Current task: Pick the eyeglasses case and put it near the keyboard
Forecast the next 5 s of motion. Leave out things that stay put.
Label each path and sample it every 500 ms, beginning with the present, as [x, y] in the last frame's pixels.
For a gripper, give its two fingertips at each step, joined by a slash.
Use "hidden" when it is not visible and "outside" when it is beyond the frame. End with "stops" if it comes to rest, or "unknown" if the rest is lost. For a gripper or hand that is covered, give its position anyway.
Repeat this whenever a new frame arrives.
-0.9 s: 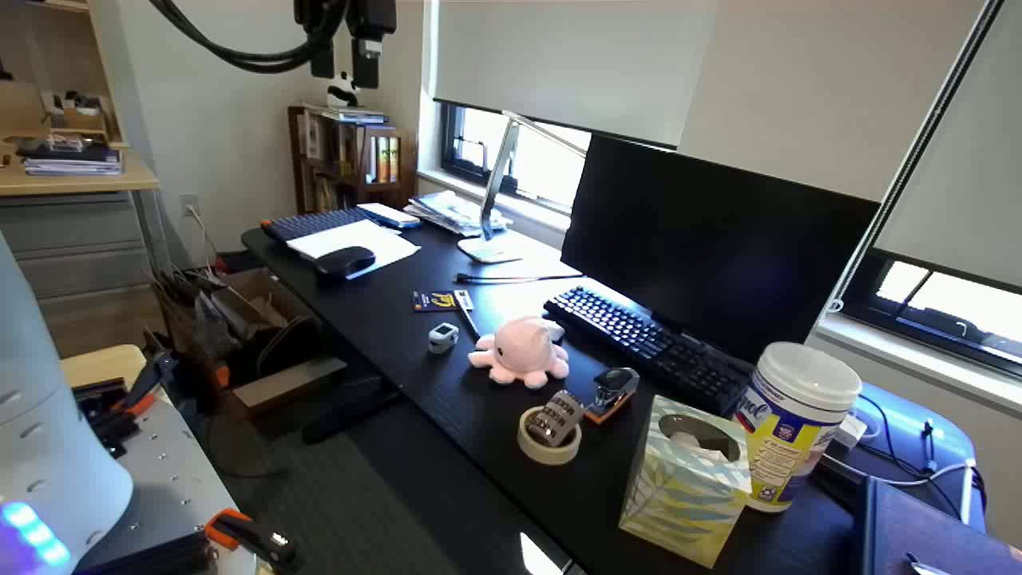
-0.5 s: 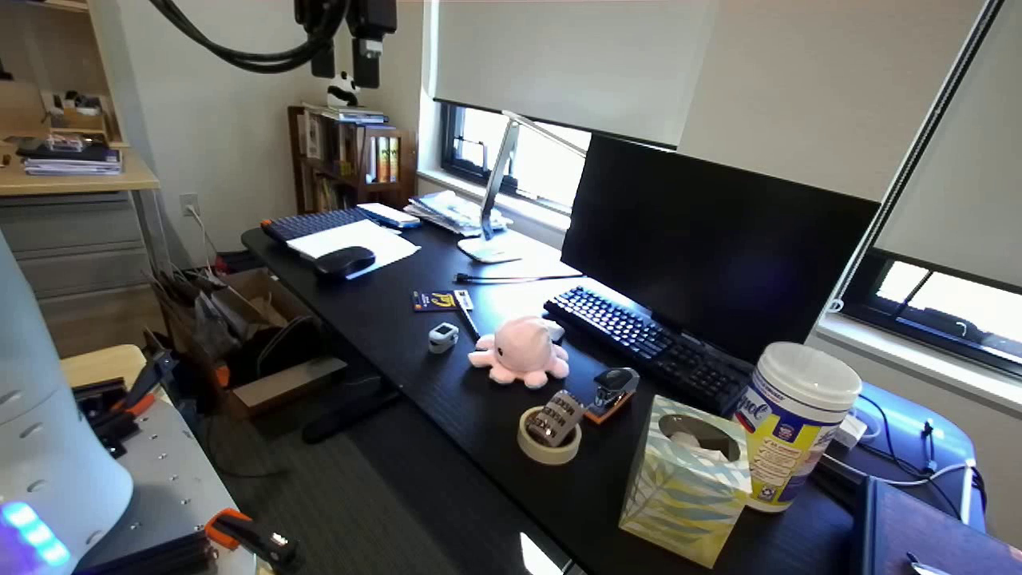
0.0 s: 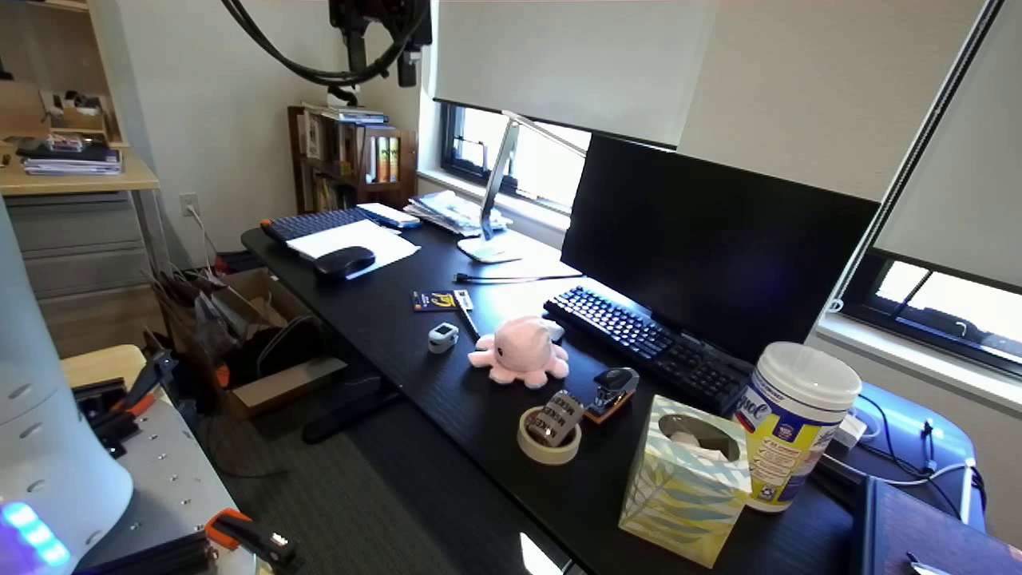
black eyeglasses case: [343, 260] [343, 260] [343, 260] [343, 260] [343, 260] [343, 260] [343, 260] [343, 258] [354, 253] [373, 232] [391, 221]
gripper: [406, 86]/[362, 74] [394, 129]/[350, 114] [389, 161]/[348, 146] [377, 180]/[338, 163] [365, 230]/[335, 212] [361, 251]/[334, 239] [362, 258]/[336, 249] [363, 262]/[342, 254] [374, 258]/[353, 250] [395, 235]/[376, 225] [413, 213]/[396, 200]

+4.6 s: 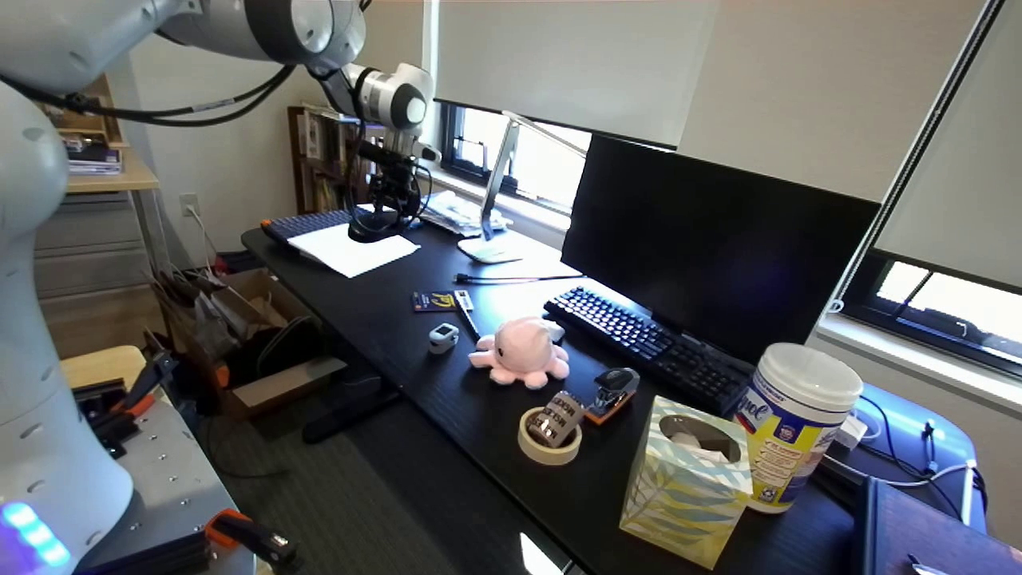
black eyeglasses case: [377, 227] [394, 219] [411, 212] [449, 234] [475, 244] [544, 252] [618, 266] [632, 319] [647, 361] [661, 393] [668, 420]
gripper: [398, 229]/[379, 219] [414, 213]/[397, 200] [424, 215]/[407, 203] [466, 238]/[457, 227] [486, 251]/[479, 238] [584, 250]/[559, 246] [646, 256]/[609, 253] [660, 305]/[623, 299] [686, 359]/[649, 349] [700, 386]/[662, 374] [709, 380]/[662, 367]

